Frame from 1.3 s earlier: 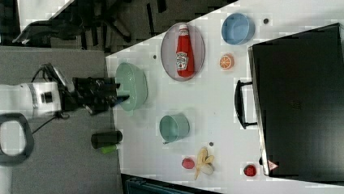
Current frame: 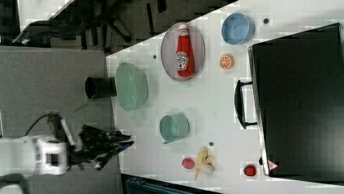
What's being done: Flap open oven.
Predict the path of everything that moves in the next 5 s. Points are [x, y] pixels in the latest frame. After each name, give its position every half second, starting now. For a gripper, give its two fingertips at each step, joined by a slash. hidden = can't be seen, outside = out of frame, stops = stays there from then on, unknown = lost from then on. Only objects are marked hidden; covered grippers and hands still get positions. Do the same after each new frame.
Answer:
oven door with black handle: [254, 104] [254, 104] [254, 104] [254, 104] [254, 104] [253, 104] [250, 103] [247, 103] [243, 103] stops
robot gripper: [134, 143]/[131, 137] [170, 133]/[167, 128] [200, 125]/[197, 121] [224, 118]/[224, 115] [248, 111]/[252, 109] [249, 107]/[252, 105] [246, 105]/[249, 103] [239, 105]/[242, 103] [230, 106]/[233, 105] [229, 107]/[232, 106] [223, 107]/[225, 105]

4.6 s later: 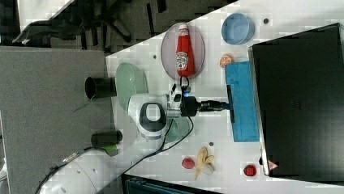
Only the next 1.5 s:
robot gripper: [229, 107]/[232, 106] [222, 107]/[224, 105] [212, 105]/[215, 103] [173, 88]/[176, 90]

